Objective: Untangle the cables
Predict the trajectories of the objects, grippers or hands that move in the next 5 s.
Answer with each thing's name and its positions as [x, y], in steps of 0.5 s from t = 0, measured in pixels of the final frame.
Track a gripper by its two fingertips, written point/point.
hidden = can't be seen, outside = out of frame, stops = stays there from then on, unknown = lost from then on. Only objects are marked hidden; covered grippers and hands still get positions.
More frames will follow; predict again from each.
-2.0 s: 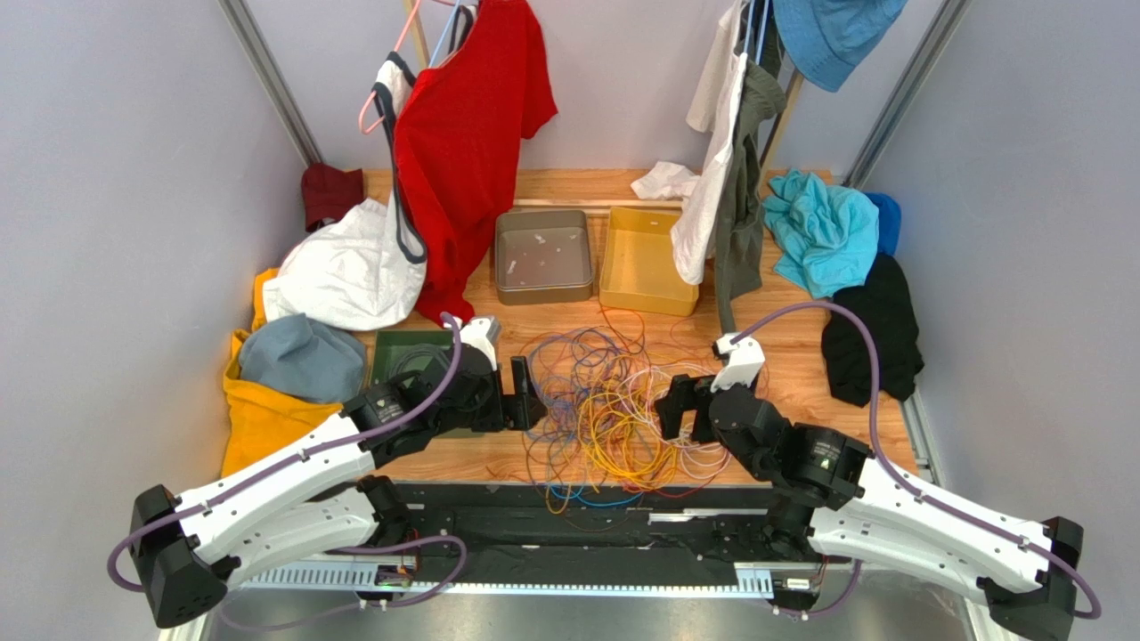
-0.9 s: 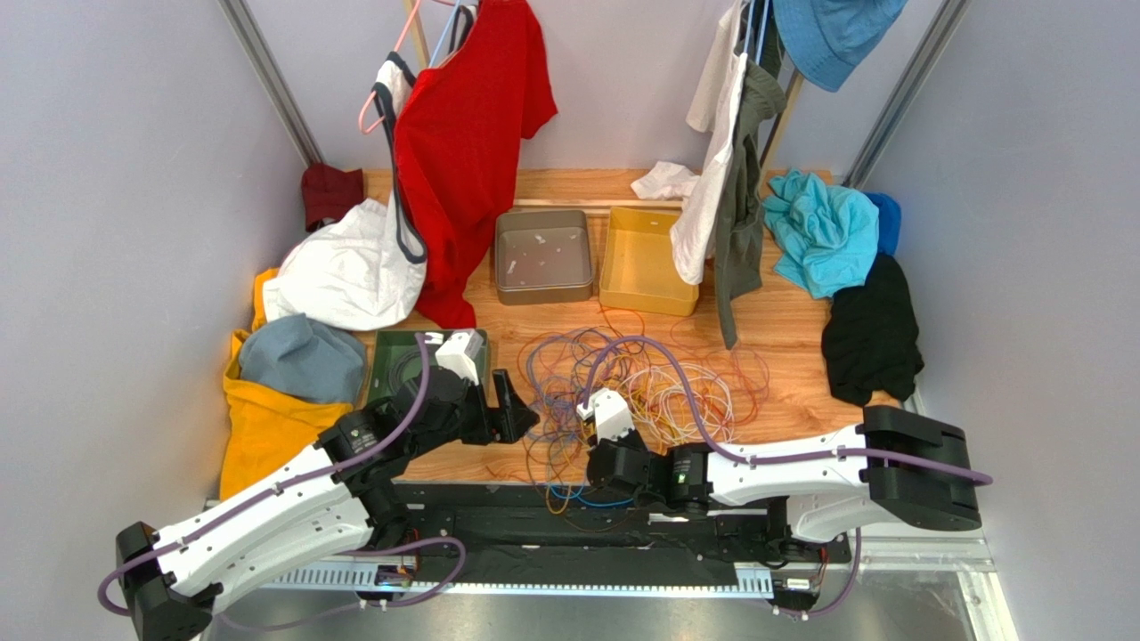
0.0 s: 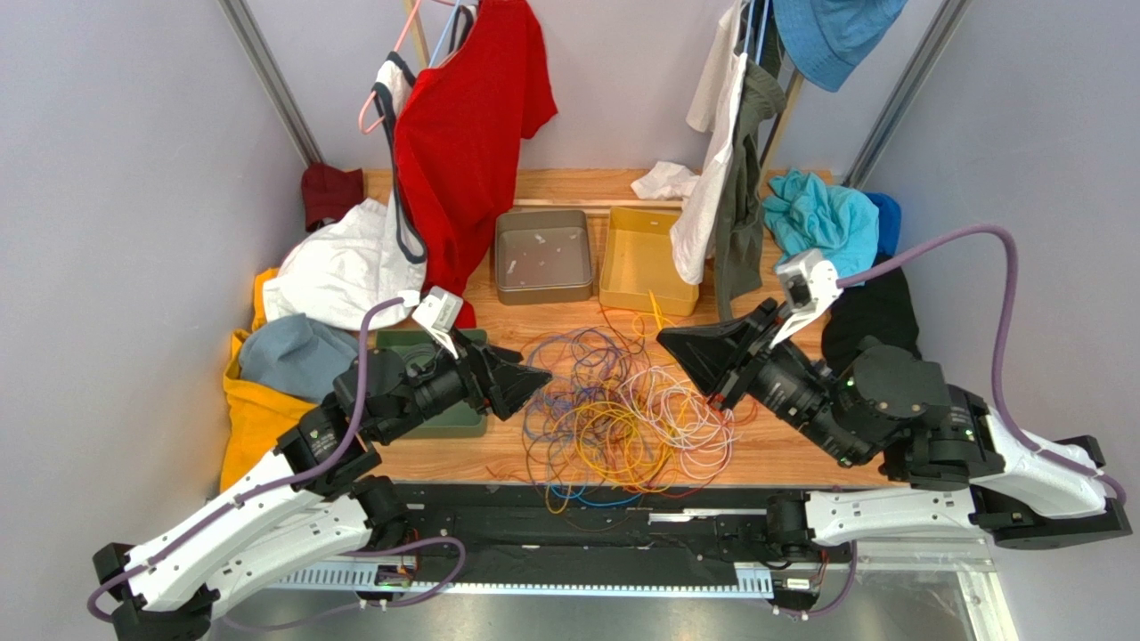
thin yellow cable: [627, 392] [618, 382] [623, 377] [623, 376] [612, 376] [534, 391] [538, 365] [575, 337] [572, 321] [558, 282] [554, 246]
robot's left gripper: [522, 355]/[552, 372] [573, 373]/[592, 410] [605, 377]/[622, 417] [658, 404]/[671, 437] [653, 413]/[653, 413] [564, 353]/[564, 353] [525, 280]/[525, 280] [561, 289]/[561, 289] [559, 274]/[559, 274] [569, 172]/[569, 172] [557, 127]/[557, 127]
robot's right gripper: [659, 332]/[659, 332] [644, 354]/[644, 354] [657, 344]/[657, 344] [653, 350]/[653, 350] [685, 356]/[685, 356] [702, 374]/[718, 363] [668, 411]/[683, 403] [677, 413]/[691, 405] [683, 417]/[696, 410] [685, 420]/[698, 413] [693, 416]/[706, 410]

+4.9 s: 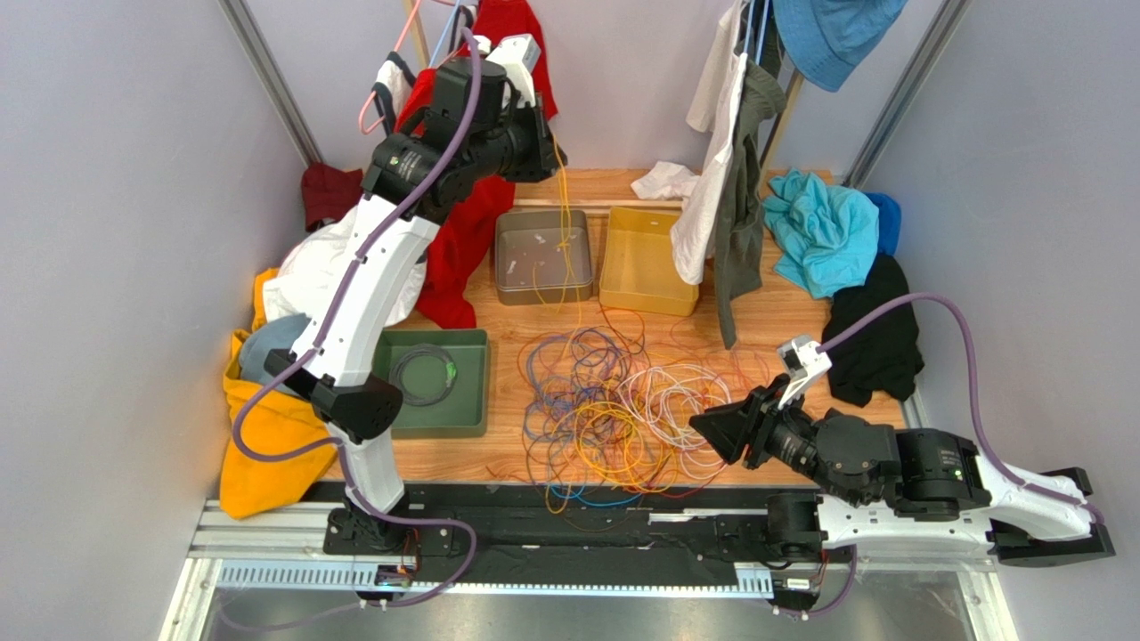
thin yellow cable: [559, 256] [541, 216] [555, 201] [552, 229] [548, 207] [523, 211] [543, 210] [539, 228] [543, 243] [543, 256] [537, 256]
robot's left gripper: [564, 158]/[564, 158] [550, 83]/[550, 83] [556, 85]/[556, 85] [550, 148]/[550, 148] [521, 78]/[521, 78] [520, 81]/[520, 81] [520, 74]/[520, 74] [533, 112]/[533, 112] [542, 184]/[545, 184] [504, 209]/[537, 205] [513, 213]/[546, 209]
robot's right gripper: [692, 418]/[705, 412] [679, 416]/[692, 408] [672, 416]/[685, 408] [670, 418]/[683, 410] [672, 419]/[685, 412] [673, 419]/[685, 412] [672, 420]/[685, 413] [671, 423]/[684, 416] [670, 424]/[683, 418] stops

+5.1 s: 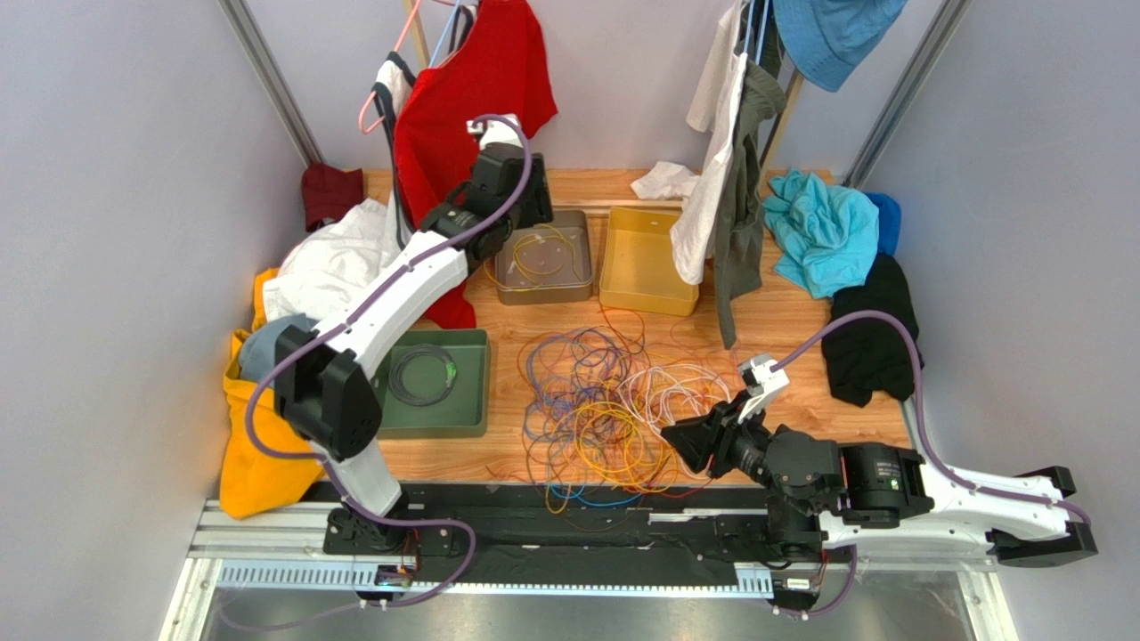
robot's left gripper: [511, 205]/[544, 200] [528, 284]/[564, 283] [546, 282]/[583, 284] [560, 323]/[596, 334] [545, 328]/[588, 342] [548, 332]/[591, 346] [553, 334]/[595, 347] [550, 331]/[594, 341] [531, 316]/[577, 318] [499, 273]/[542, 261] [497, 311]/[532, 289]
robot's right gripper: [664, 430]/[675, 424] [648, 425]/[662, 419] [648, 419]/[663, 414] [608, 411]/[630, 403] [580, 410]/[607, 400] [619, 400]/[641, 393] [626, 400]/[648, 393] [647, 400]/[667, 394] [656, 402]/[678, 397] [678, 402]/[695, 398] [680, 402]/[696, 398]

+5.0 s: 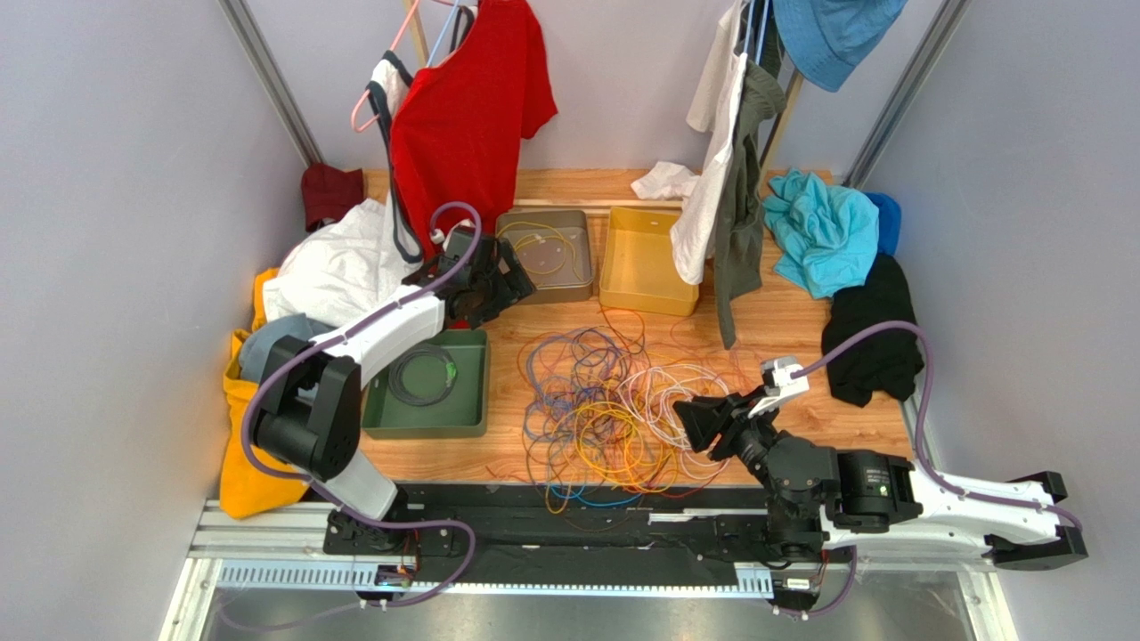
robot's left gripper: [497, 312]/[533, 290] [485, 301]/[524, 279] [488, 311]/[522, 288] [504, 289]/[524, 273] [515, 282]/[515, 282] [525, 226]/[525, 226] [537, 267]/[555, 257] [520, 240]/[557, 228] [541, 381]/[585, 380] [514, 400]/[555, 398] [505, 405]/[544, 403]
robot's right gripper: [677, 403]/[694, 399] [654, 409]/[671, 402] [662, 402]/[678, 397] [678, 397]/[694, 392] [686, 398]/[702, 394] [687, 398]/[703, 394] [686, 398]/[703, 394] [681, 403]/[698, 399] [669, 419]/[687, 415] [629, 457]/[665, 446] [621, 452]/[621, 452]

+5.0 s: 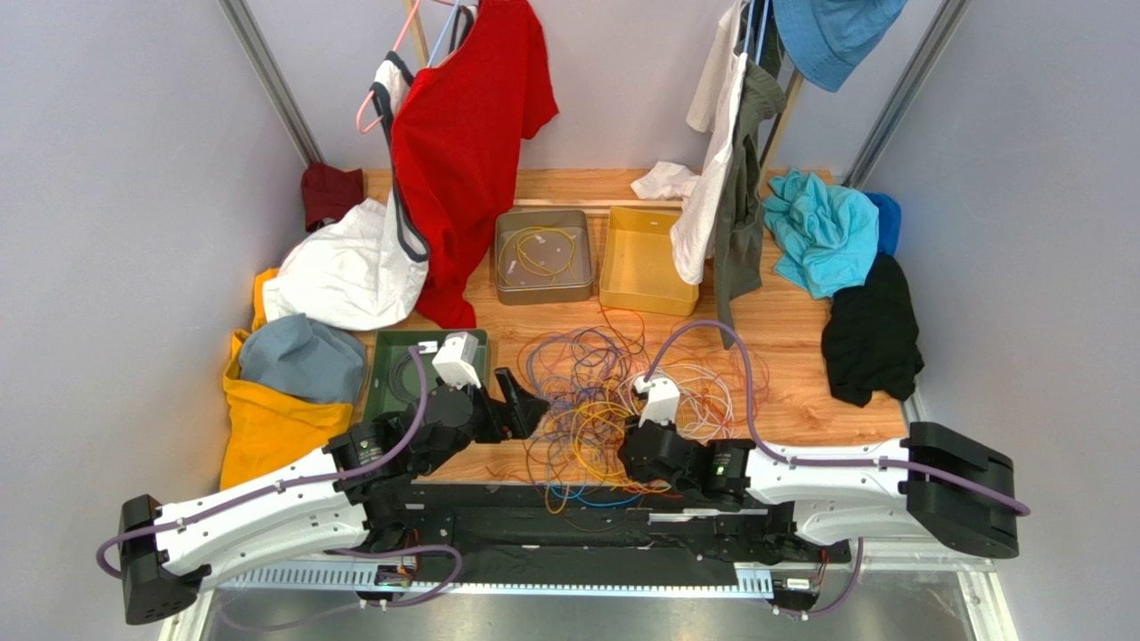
thick yellow cable: [609, 447] [584, 392] [596, 378] [609, 386] [602, 362] [571, 288] [584, 390] [590, 399] [593, 402] [599, 399] [601, 410]
robot's left gripper: [507, 404]/[546, 402] [494, 400]/[532, 397] [479, 395]/[521, 392] [462, 379]/[500, 379] [514, 384]/[552, 392] [484, 387]/[521, 393] [481, 401]/[516, 408] [508, 401]/[545, 408] [519, 404]/[557, 410] [521, 385]/[559, 394] [564, 367]/[600, 381]
robot's right gripper: [620, 452]/[625, 450] [600, 390]/[600, 390] [604, 331]/[604, 331] [627, 364]/[627, 364] [632, 335]/[632, 335] [582, 215]/[582, 215] [574, 315]/[574, 315] [601, 336]/[601, 336] [615, 359]/[615, 359] [630, 357]/[630, 357] [635, 371]/[635, 371]

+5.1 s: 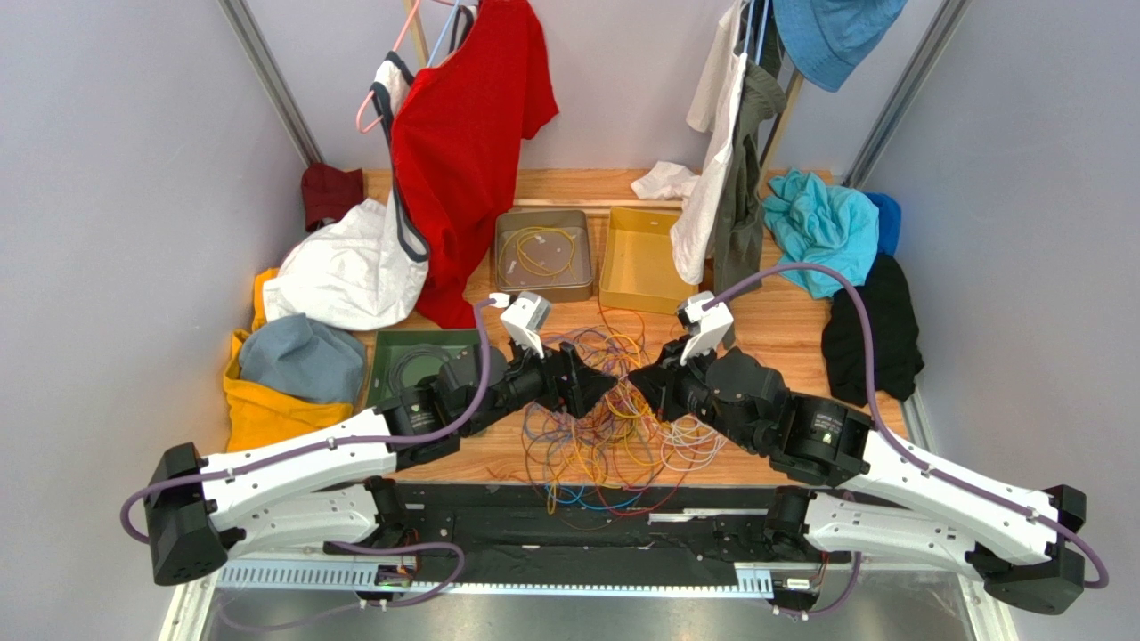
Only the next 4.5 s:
thick yellow cable: [602, 413] [599, 410] [586, 412] [581, 415] [581, 416] [584, 425] [620, 414] [707, 381] [770, 345] [847, 304]
robot's left gripper: [581, 361]/[616, 378] [602, 349]/[602, 349] [539, 319]/[539, 319] [534, 311]/[534, 311] [537, 308]/[537, 308] [549, 315]/[549, 315] [514, 300]/[514, 300] [490, 308]/[490, 308] [492, 319]/[492, 319] [499, 342]/[499, 342]
robot's right gripper: [631, 373]/[631, 373] [631, 382]/[645, 376] [632, 392]/[648, 385] [581, 406]/[605, 393] [564, 405]/[585, 392] [538, 401]/[554, 392] [594, 386]/[594, 386] [732, 363]/[732, 363] [805, 332]/[805, 332] [827, 278]/[827, 278]

